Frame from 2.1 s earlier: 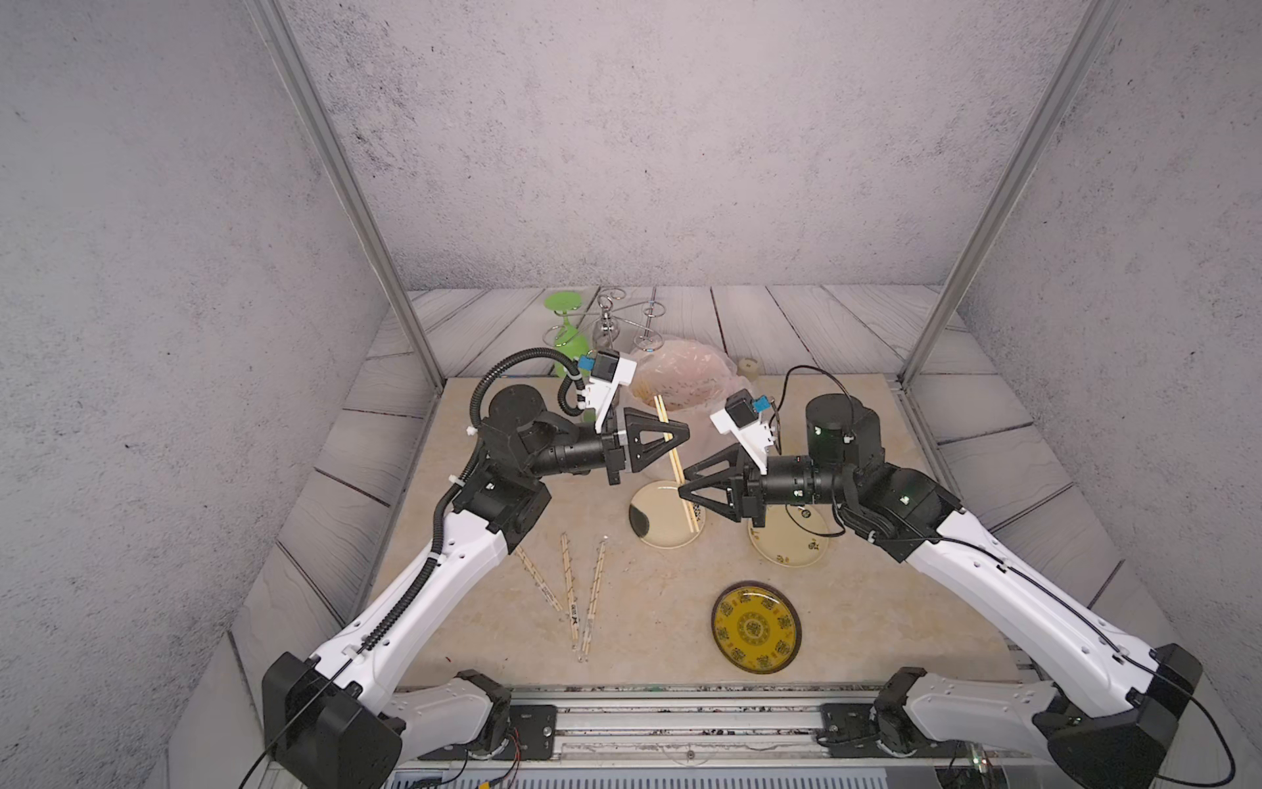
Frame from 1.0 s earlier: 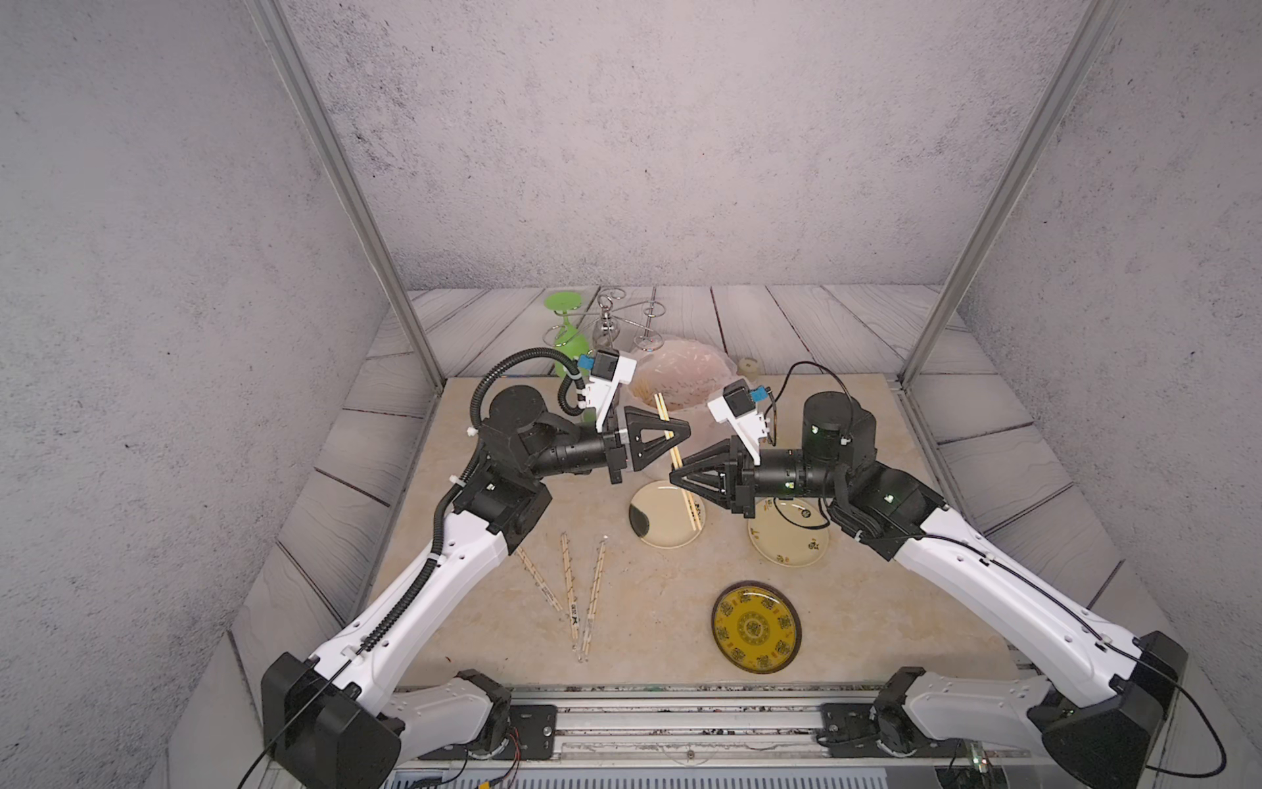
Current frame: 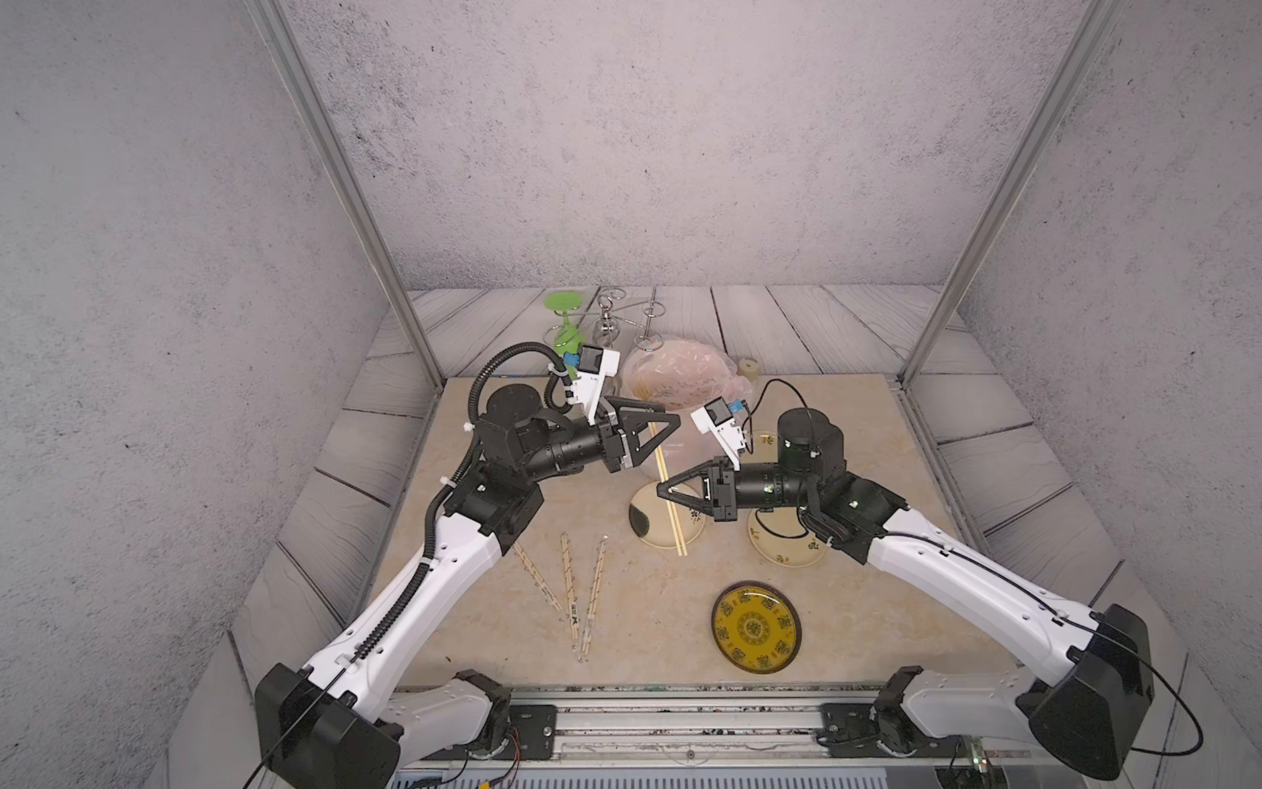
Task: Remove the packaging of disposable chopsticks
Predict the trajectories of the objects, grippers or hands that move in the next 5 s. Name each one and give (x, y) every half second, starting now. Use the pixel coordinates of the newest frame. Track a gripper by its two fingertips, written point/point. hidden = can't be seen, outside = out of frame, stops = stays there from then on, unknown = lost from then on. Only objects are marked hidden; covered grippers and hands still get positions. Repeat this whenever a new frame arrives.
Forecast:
bare wooden chopsticks: (668, 493) (732, 467) (801, 471) (773, 458) (762, 458) (756, 459) stops
robot's left gripper: (664, 407)/(678, 418) (619, 383)/(639, 394) (663, 415)/(681, 428) stops
robot's right gripper: (658, 490)/(659, 489) (723, 474)/(723, 474) (792, 476)/(793, 476) (768, 457)/(770, 458) (753, 459)/(754, 460) (751, 457)/(752, 459) (750, 461)/(751, 462) stops

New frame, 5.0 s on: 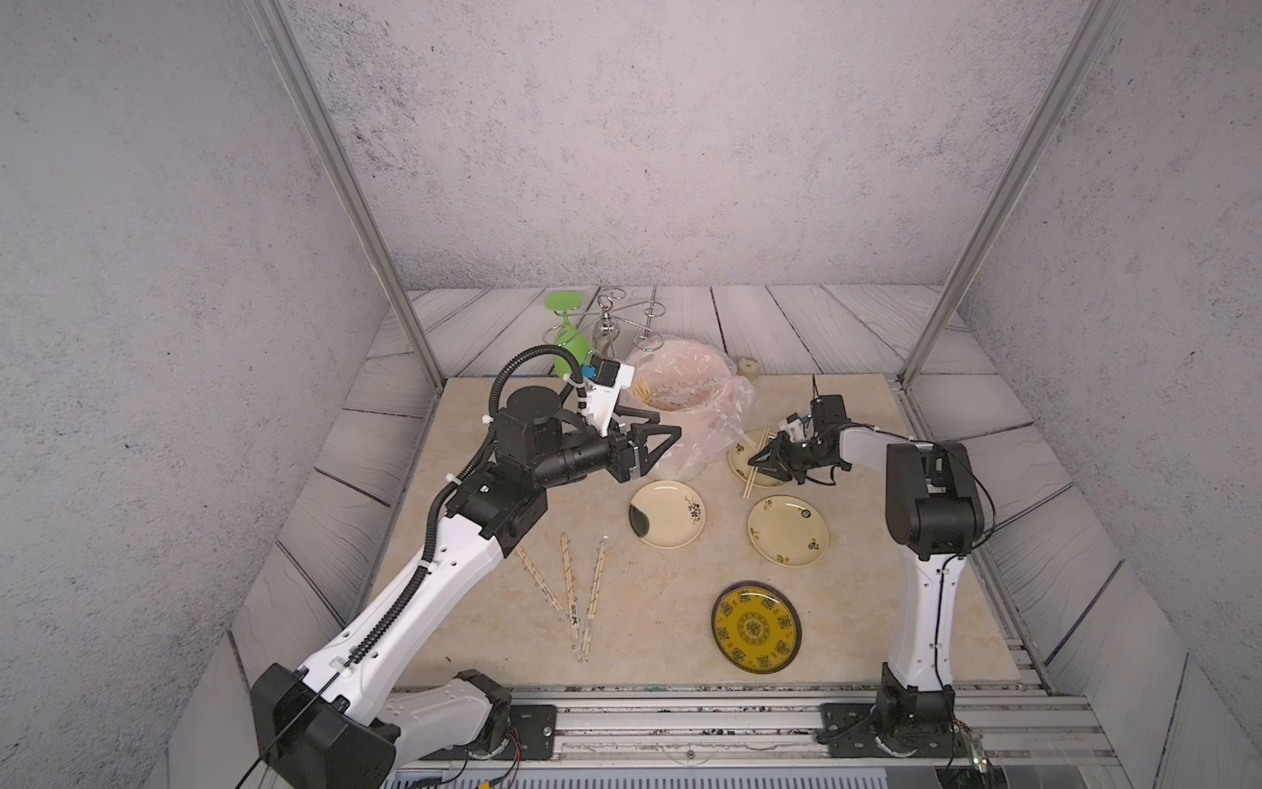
chopsticks in printed plastic wrapper: (596, 598) (596, 598) (596, 598) (596, 598) (596, 598) (596, 598) (596, 598) (596, 598) (595, 596) (593, 579) (589, 513)
robot's left gripper: (660, 417)/(680, 431) (660, 417)/(680, 431) (660, 417)/(680, 430) (655, 416)/(676, 430) (609, 461)/(634, 471) (566, 581)/(590, 580) (579, 601)/(600, 601) (589, 604)/(598, 605) (595, 602)/(599, 602) (596, 591)/(599, 591) (592, 532)/(595, 532)
robot's right gripper: (749, 463)/(755, 469) (752, 463)/(760, 471) (758, 462)/(767, 471) (768, 460)/(778, 469) (772, 483)/(784, 490) (750, 510)/(763, 513) (751, 522)/(765, 525) (751, 523)/(765, 526) (752, 527)/(766, 530) (754, 526)/(769, 529) (761, 522)/(773, 523)

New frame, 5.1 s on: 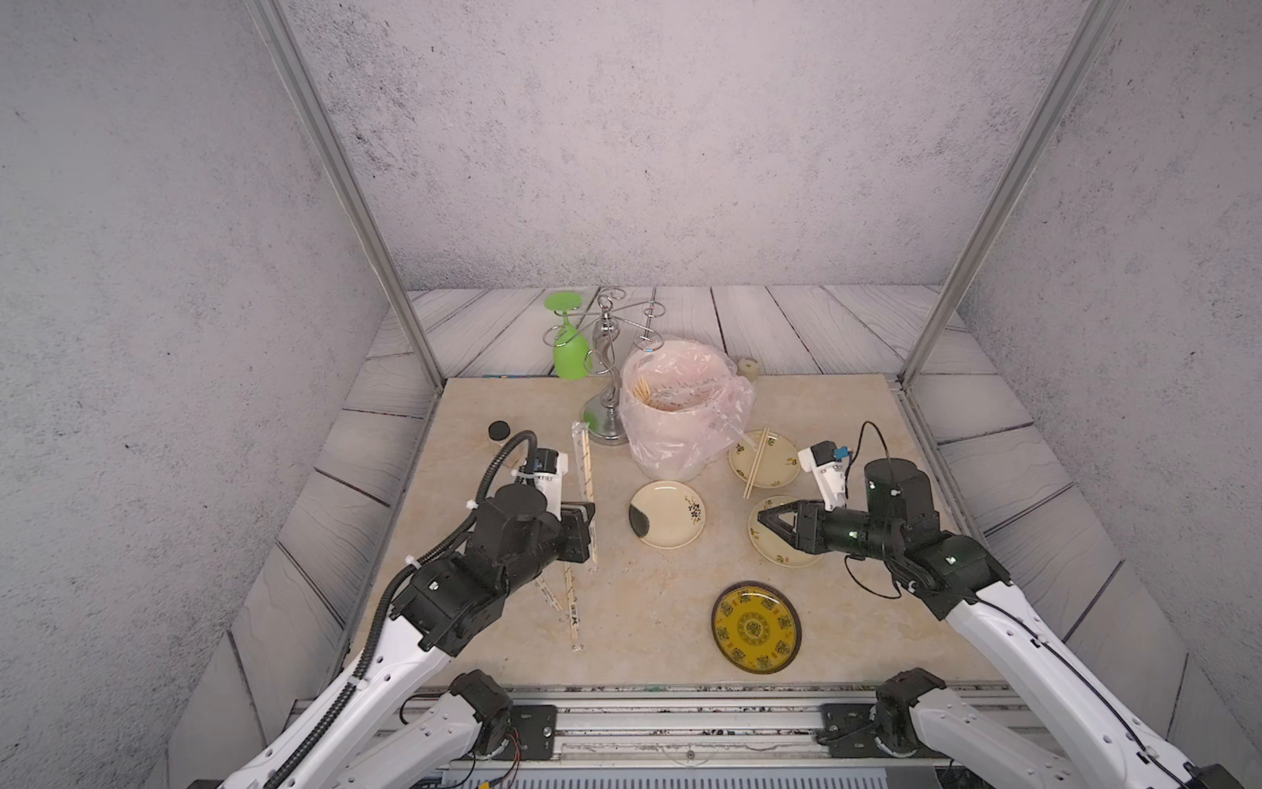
chopsticks in printed plastic wrapper: (588, 495) (666, 438) (681, 431) (679, 434) (676, 436) (668, 487) (665, 491) (661, 494) stops
robot's left gripper: (591, 508)/(594, 508) (673, 437)/(675, 439) (688, 443)/(689, 445) (684, 445)/(685, 448) (651, 427)/(675, 453) (640, 425)/(652, 447) (641, 433)/(643, 438) (629, 423)/(641, 442) (630, 427)/(633, 431) stops
robot's right gripper: (759, 516)/(768, 516) (713, 489)/(719, 470) (681, 495)/(684, 480) (672, 489)/(673, 487) (673, 501)/(673, 498) (679, 554)/(678, 552) (678, 560)/(677, 557) (673, 552)/(673, 550) (671, 559)/(670, 557) stops

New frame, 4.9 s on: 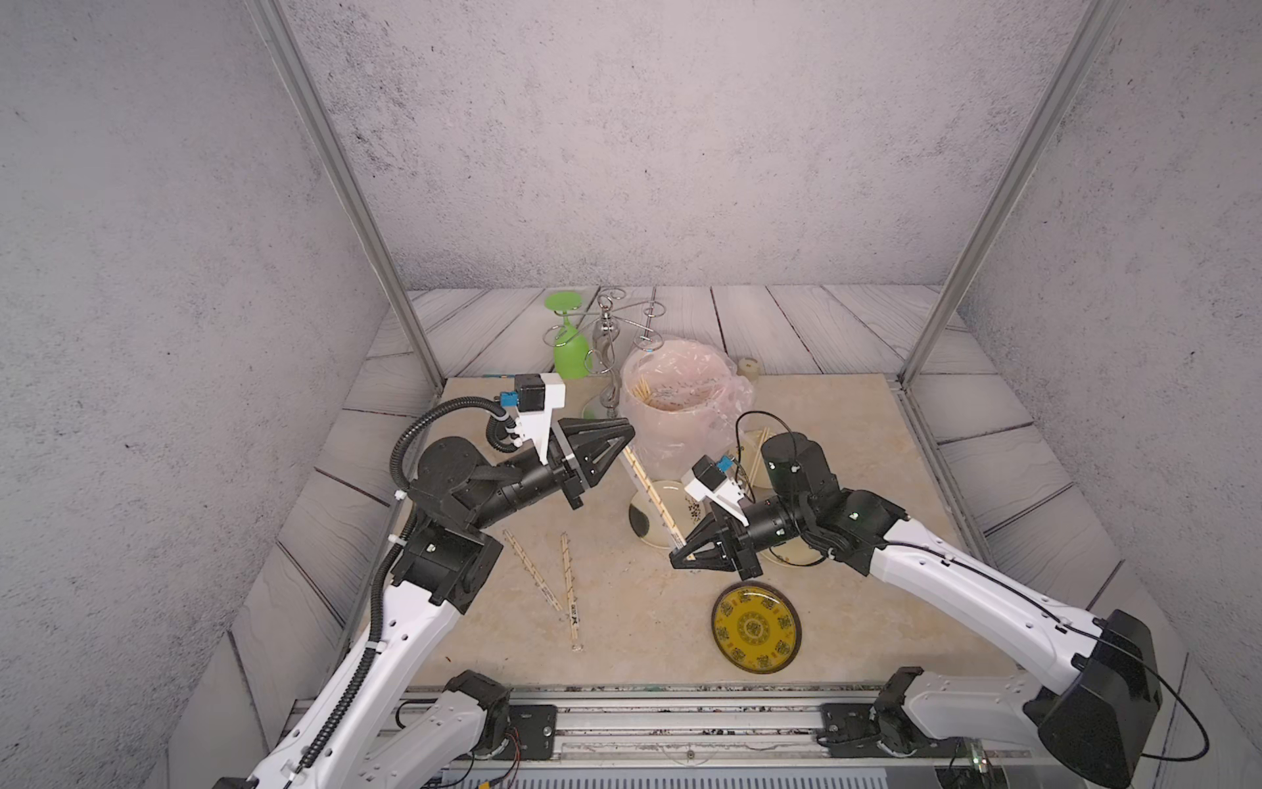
chopsticks in printed plastic wrapper: (655, 497) (649, 491) (632, 474) (623, 436) (620, 383) (670, 347) (671, 411) (705, 423) (724, 424) stops
robot's left gripper: (627, 422)/(632, 428) (625, 419)/(626, 420) (609, 387)/(610, 388) (594, 367)/(595, 367) (583, 355)/(584, 355) (627, 413)/(627, 413) (615, 398)/(615, 398) (642, 353)/(643, 353) (659, 378)/(664, 377) (660, 368)/(685, 367) (652, 398)/(677, 403)
robot's right gripper: (672, 563)/(672, 561) (670, 561)/(670, 559) (644, 540)/(644, 539) (617, 510)/(618, 511) (600, 477)/(600, 478) (632, 379)/(633, 380) (660, 466)/(661, 466) (703, 476)/(704, 475) (712, 481)/(713, 480) stops

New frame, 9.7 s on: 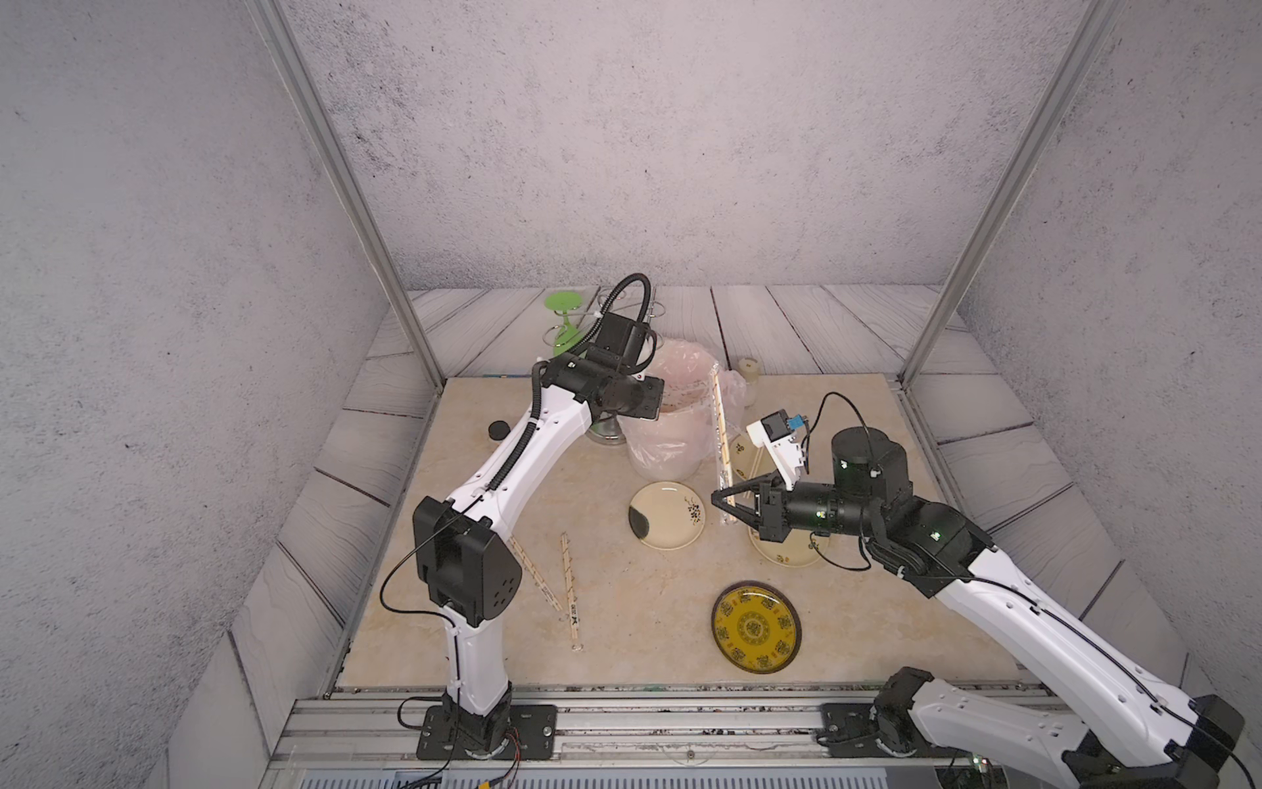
chopsticks in printed plastic wrapper: (722, 442) (720, 442) (720, 442) (720, 445) (720, 447) (720, 449) (709, 452) (690, 453) (682, 440) (678, 421) (688, 389)
robot's left gripper: (634, 397)/(661, 402) (634, 398)/(662, 404) (636, 399)/(664, 406) (637, 403)/(665, 412) (642, 405)/(671, 414) (644, 398)/(674, 408) (638, 375)/(672, 389) (684, 384)/(691, 388) (682, 380)/(683, 380) (683, 355)/(684, 355) (715, 381)/(717, 382)
robot's right gripper: (713, 498)/(714, 497) (713, 498)/(714, 497) (713, 498)/(714, 497) (712, 500)/(714, 499) (712, 502)/(714, 501) (713, 503)/(714, 502) (710, 504)/(712, 503) (684, 507)/(685, 506) (675, 492)/(675, 491) (676, 462)/(677, 462) (686, 420)/(687, 420)

